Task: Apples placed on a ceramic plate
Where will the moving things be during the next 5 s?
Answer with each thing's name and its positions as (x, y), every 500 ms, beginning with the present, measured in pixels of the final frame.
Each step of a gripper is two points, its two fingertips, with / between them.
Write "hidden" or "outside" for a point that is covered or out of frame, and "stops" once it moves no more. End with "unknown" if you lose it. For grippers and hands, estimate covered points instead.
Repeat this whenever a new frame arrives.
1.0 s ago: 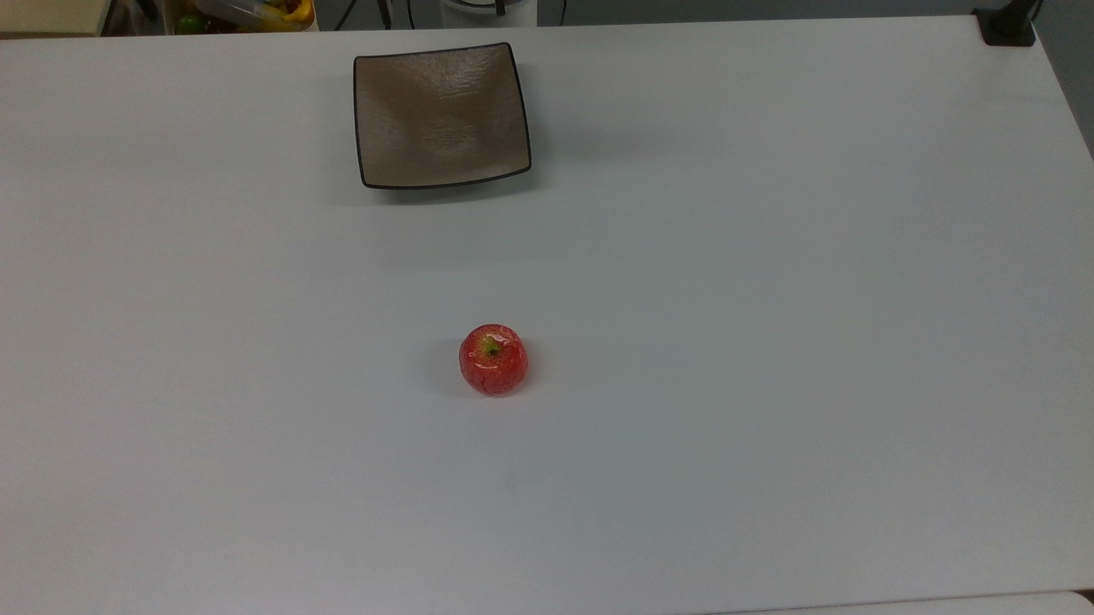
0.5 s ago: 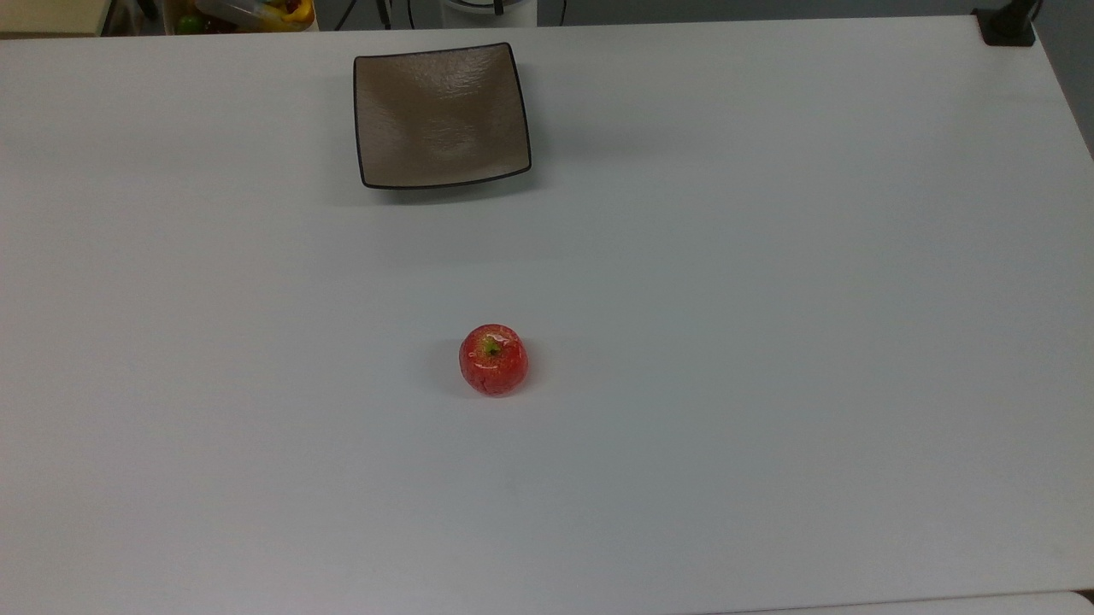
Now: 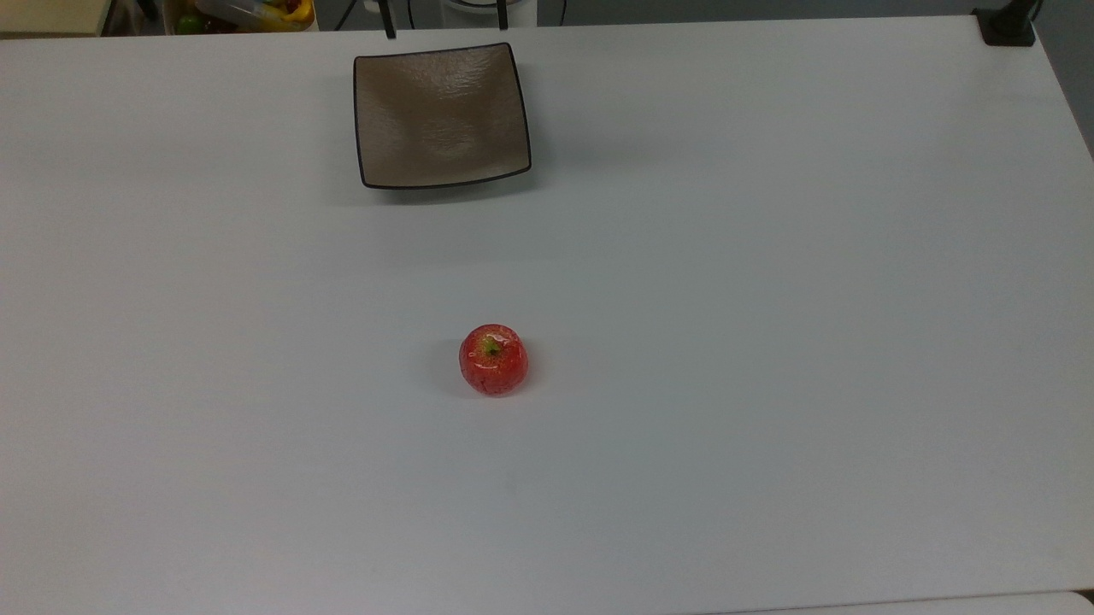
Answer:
red apple: (494, 360) (494, 360) (494, 360) (494, 360) (494, 360) (496, 360) (496, 360) (482, 307) (466, 135) (467, 35) (472, 19)
gripper: (396, 36)/(497, 28) (398, 192)/(498, 187) (412, 284)/(504, 279) (426, 338)/(510, 332) (457, 366)/(534, 357) (457, 370)/(529, 360) (463, 373)/(522, 364) (449, 342)/(516, 335) (423, 143)/(501, 138) (427, 27)/(499, 18) (442, 34)/(504, 19)

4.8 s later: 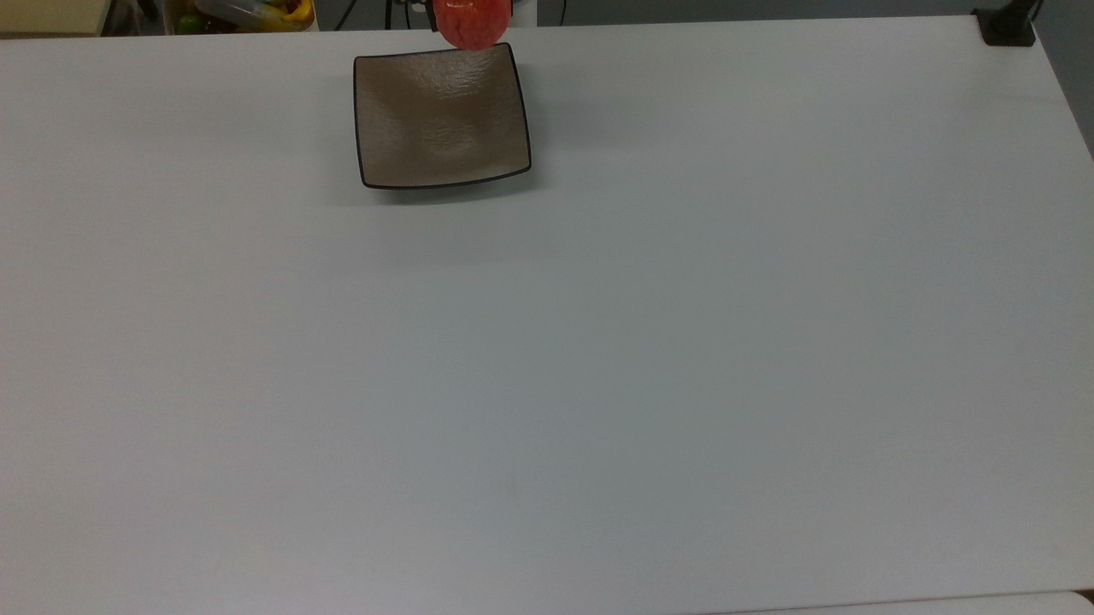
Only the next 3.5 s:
red apple: (472, 12) (472, 28) (465, 79) (452, 120) (444, 122) stops
gripper: (436, 27)/(502, 14) (441, 44)/(498, 27) (437, 96)/(490, 80) (424, 135)/(475, 121) (410, 140)/(472, 125) (402, 136)/(470, 120) (404, 72)/(489, 61) outside

